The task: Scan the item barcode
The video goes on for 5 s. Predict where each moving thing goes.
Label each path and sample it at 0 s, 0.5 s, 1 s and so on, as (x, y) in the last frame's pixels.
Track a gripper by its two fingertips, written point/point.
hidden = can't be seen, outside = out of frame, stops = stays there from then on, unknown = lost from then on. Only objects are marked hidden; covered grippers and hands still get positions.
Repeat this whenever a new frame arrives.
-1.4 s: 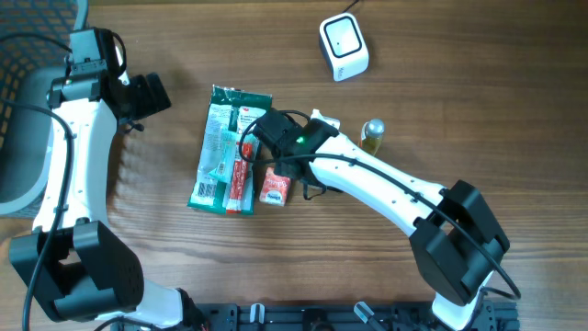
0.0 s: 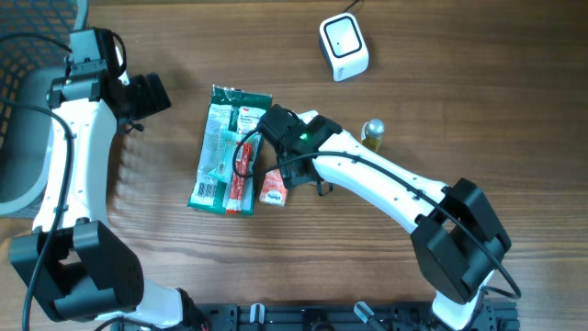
robot's right gripper: (298, 171)/(340, 159) (304, 160)/(332, 162) (302, 162)/(329, 155) (285, 175)/(327, 164) (323, 100)/(374, 103) (351, 118)/(398, 126) (355, 131)/(388, 137) (356, 127)/(383, 132) (352, 127)/(386, 132) (358, 127)/(381, 131) (359, 133)/(385, 137)

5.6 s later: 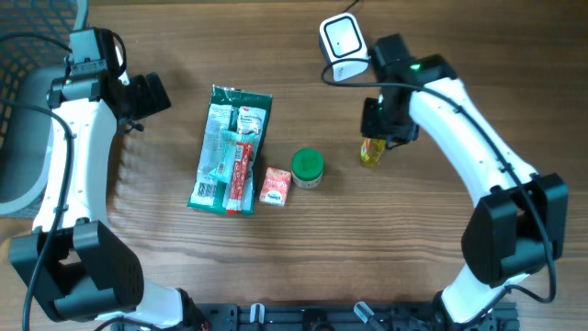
small yellow bottle with silver cap: (377, 143) (342, 130) (339, 145) (351, 139) (395, 120) hidden (367, 17) (362, 22) (357, 28) (397, 46) (467, 86)
robot's right gripper: (371, 133)/(388, 136) (362, 119)/(370, 122) (361, 135)/(366, 138) (362, 128)/(368, 127) (407, 92)/(425, 94) (363, 16)/(384, 9) (351, 16)/(366, 9) (332, 25)/(346, 18) (332, 34)/(345, 28) (368, 32)/(385, 25) (473, 70)/(492, 76)

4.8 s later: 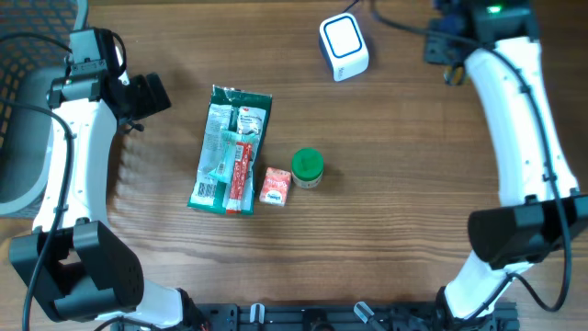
small yellow bottle with silver cap: (455, 66) (484, 116) (471, 117) (458, 119) stops
robot's right gripper: (447, 50)/(469, 52) (479, 100)/(497, 106) (455, 109)/(472, 112) (441, 110)/(483, 114) (400, 85)/(446, 87) (299, 131)/(344, 132) (301, 140)/(345, 142) (297, 142)/(341, 142) (277, 165)/(321, 157) stops

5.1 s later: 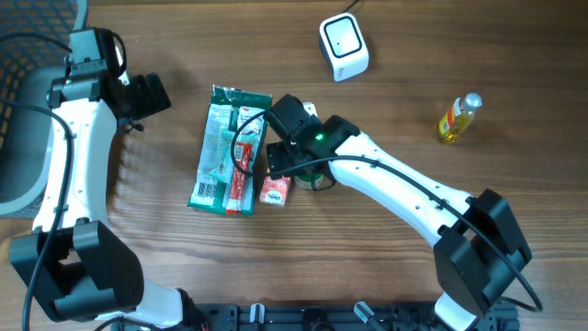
small jar with green lid: (307, 168) (307, 168) (319, 167) (323, 166) (324, 166) (326, 166) (329, 167) (335, 169) (337, 170) (346, 173) (348, 162)
robot's right gripper: (278, 162)/(322, 154) (289, 176)/(331, 167) (307, 168)/(340, 163) (308, 163)/(347, 164) (310, 158)/(343, 162) (311, 158)/(341, 164) (307, 156)/(343, 163) (322, 159)/(358, 166) (324, 157)/(357, 163) (329, 169)/(356, 174) (318, 151)/(340, 167)

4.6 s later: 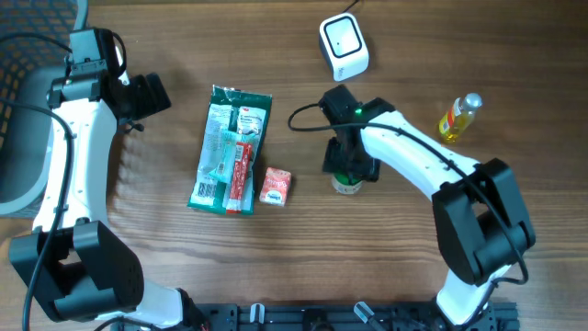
small jar with green lid: (348, 174) (348, 159) (348, 143) (353, 83) (336, 18) hidden hidden (394, 93) (388, 146) (387, 146) (389, 142)
robot's right gripper: (334, 170)/(361, 176) (313, 151)/(333, 170) (309, 142)/(329, 162) (337, 63)/(364, 69) (319, 17)/(345, 5) (327, 7)/outside (333, 1)/outside (369, 101)/(399, 93) (368, 148)/(396, 144) (371, 148)/(399, 143) (371, 141)/(399, 136)

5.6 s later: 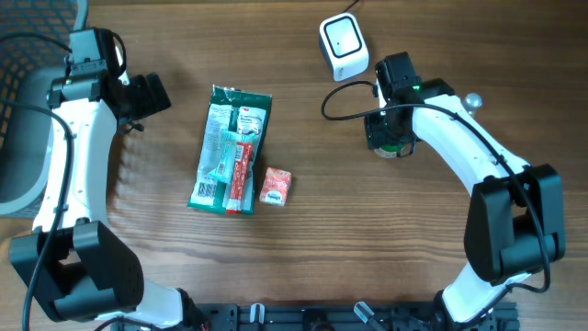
small jar with green lid: (390, 139) (397, 138) (399, 140) (397, 143) (397, 143) (397, 143) (396, 143) (401, 138) (407, 134) (411, 136) (428, 145)
robot's right gripper: (374, 138)/(401, 133) (379, 137)/(407, 133) (383, 136)/(413, 133) (381, 129)/(411, 126) (375, 118)/(418, 119) (382, 112)/(415, 127) (382, 123)/(411, 150) (385, 134)/(413, 139) (384, 105)/(420, 96) (368, 114)/(387, 112) (393, 135)/(413, 133)

